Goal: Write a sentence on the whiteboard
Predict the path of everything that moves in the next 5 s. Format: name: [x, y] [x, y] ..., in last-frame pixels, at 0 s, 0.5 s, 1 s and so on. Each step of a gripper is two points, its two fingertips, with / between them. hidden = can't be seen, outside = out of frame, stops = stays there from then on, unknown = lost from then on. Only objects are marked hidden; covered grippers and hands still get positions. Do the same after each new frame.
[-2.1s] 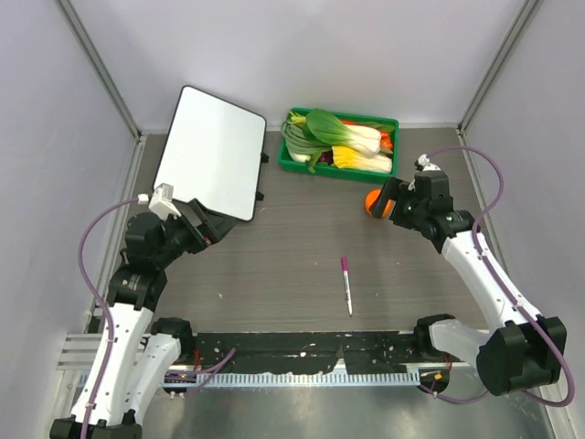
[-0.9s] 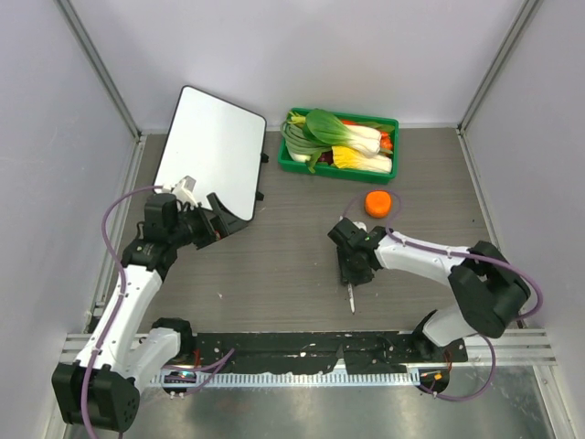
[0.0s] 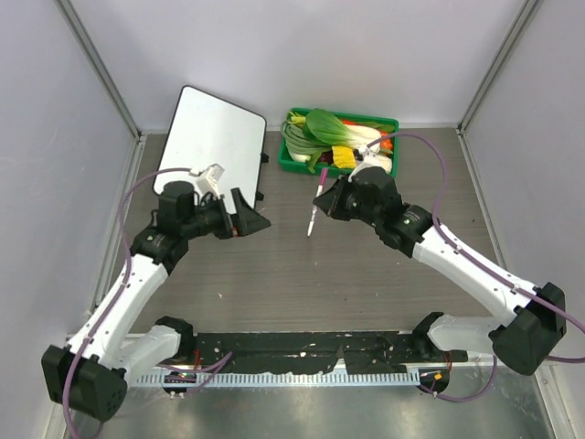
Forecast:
white marker with magenta cap: [317, 202] [315, 201] [308, 194] [301, 187] [303, 187] [309, 192] [311, 195] [311, 198] stops
robot's left gripper: [249, 225]/[269, 221] [300, 225]/[316, 224] [314, 223]/[315, 223] [298, 221]/[299, 221] [296, 225]/[297, 226] [301, 228]/[302, 229] [301, 232]/[302, 233] stops
robot's right gripper: [317, 202]/[318, 202] [314, 202]/[315, 202] [313, 197]/[316, 199] [313, 191]/[329, 197] [313, 195]/[322, 195] [304, 198]/[310, 198] [302, 204]/[304, 204] [296, 211]/[297, 211] stops

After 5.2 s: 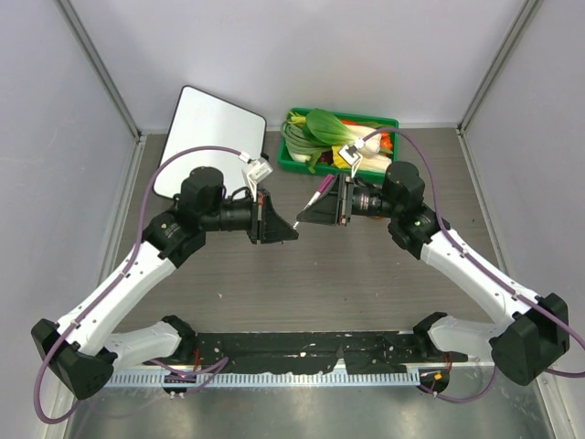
white marker with magenta cap: [313, 202] [313, 204] [312, 204] [311, 205] [320, 203] [342, 202] [353, 208] [356, 211] stops
black-framed whiteboard: [213, 154] [213, 154] [213, 154] [213, 154] [213, 154] [213, 154] [213, 154] [212, 154] [208, 154] [189, 157] [190, 161]
robot's left gripper: [297, 233]/[298, 234] [297, 235]/[298, 236] [296, 236]/[297, 236] [296, 236]/[297, 237] [288, 230]/[302, 243] [266, 218]/[293, 216] [260, 213]/[288, 204] [257, 205]/[282, 196] [252, 205]/[270, 197] [221, 214]/[236, 206] [210, 219]/[212, 218]
robot's right gripper: [297, 218]/[300, 217] [291, 224]/[293, 223] [295, 220]/[297, 219] [295, 220]/[296, 219] [297, 217]/[298, 217] [337, 208]/[338, 209] [345, 215]/[346, 216] [350, 218]/[352, 219] stops

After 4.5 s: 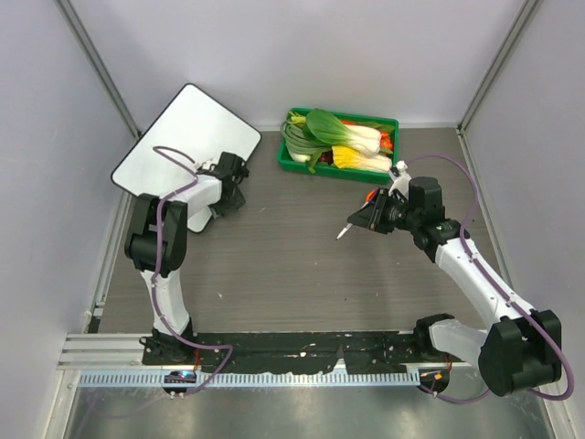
black-framed whiteboard: [188, 157] [190, 161] [192, 165] [200, 178] [209, 194] [222, 200] [259, 201] [290, 207] [298, 220] [305, 234] [312, 247]
robot's left gripper: [221, 214]/[235, 207] [210, 219]/[211, 218] [210, 225]/[211, 224] [212, 249]/[213, 248] [226, 263]/[228, 262] [239, 271]/[241, 270] [274, 271]/[276, 270] [282, 276]/[284, 276] [282, 288]/[284, 288] [282, 306]/[284, 306] [285, 318]/[289, 319]

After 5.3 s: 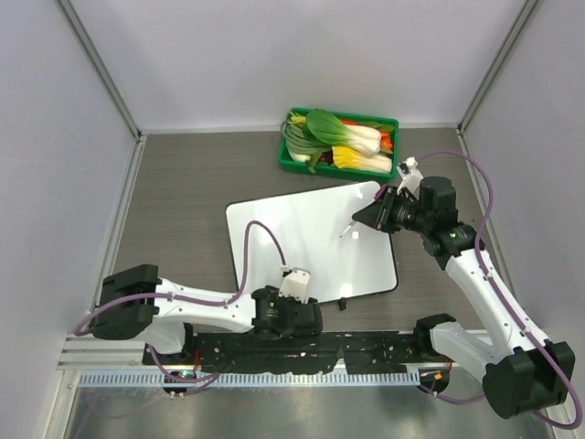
white marker with magenta cap: [363, 211] [366, 214] [377, 229] [389, 245] [391, 245] [384, 229] [379, 216] [377, 216] [366, 211] [354, 205] [351, 208]
robot's left gripper: [275, 317]/[304, 325] [271, 293]/[305, 302] [277, 249]/[309, 253] [257, 223]/[286, 218] [239, 223]/[268, 221] [230, 217]/[261, 213] [241, 219]/[271, 215] [257, 224]/[284, 224] [250, 217]/[278, 218] [247, 213]/[275, 212] [244, 211]/[272, 211]
robot's right gripper: [355, 216]/[357, 217] [357, 215]/[359, 216] [367, 233]/[369, 233] [379, 252]/[382, 252] [381, 252]/[383, 252] [350, 217]/[353, 216] [371, 221]/[374, 220] [371, 224]/[374, 223] [355, 218]/[358, 218] [346, 212]/[349, 211] [342, 213]/[345, 212]

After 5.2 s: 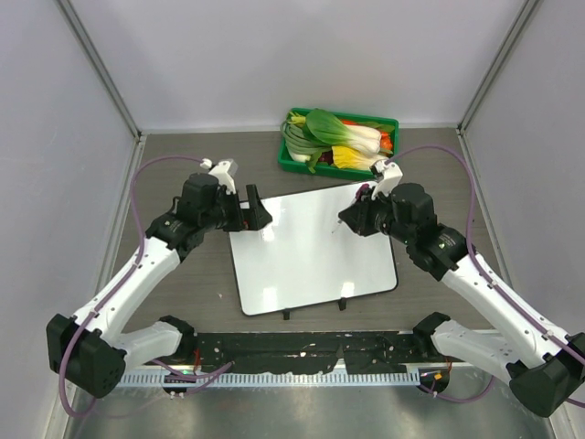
white marker with magenta cap: [350, 209] [347, 213] [346, 217] [347, 221] [346, 223] [342, 225] [338, 223] [339, 222] [336, 221] [329, 217] [315, 215]
robot's left gripper: [243, 217]/[271, 216] [237, 224]/[266, 223] [231, 233]/[260, 231] [224, 239]/[255, 235] [222, 242]/[253, 238] [211, 247]/[239, 237] [230, 252]/[247, 238] [236, 240]/[250, 229] [239, 241]/[253, 231] [246, 240]/[258, 234] [246, 242]/[256, 238]
robot's right gripper: [342, 214]/[345, 213] [339, 217]/[341, 216] [337, 225]/[340, 224] [338, 226]/[341, 225] [337, 229]/[340, 228] [332, 231]/[335, 230] [329, 230]/[331, 229] [329, 228]/[331, 227] [327, 228]/[329, 227] [318, 224]/[321, 223] [308, 216]/[311, 215]

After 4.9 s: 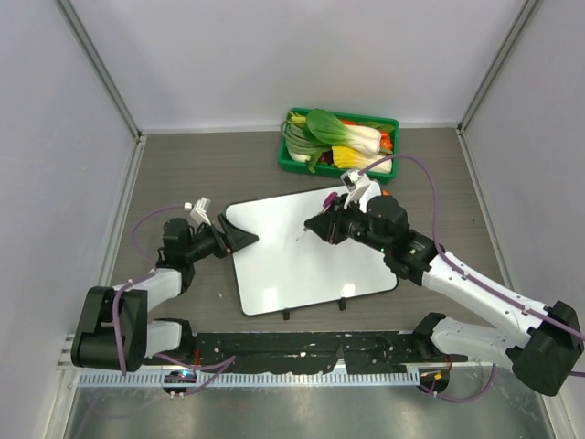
white marker with magenta cap: [316, 217] [313, 210] [307, 204] [304, 197] [297, 190] [294, 191] [295, 194] [299, 198] [302, 194] stops
robot's right gripper: [308, 221]/[310, 220] [303, 214]/[306, 213] [298, 207]/[300, 206] [295, 199]/[298, 198] [288, 193]/[291, 192] [284, 196]/[287, 194] [285, 197]/[288, 196] [290, 203]/[293, 202] [296, 200]/[298, 199] [294, 194]/[297, 194] [293, 195]/[296, 195]

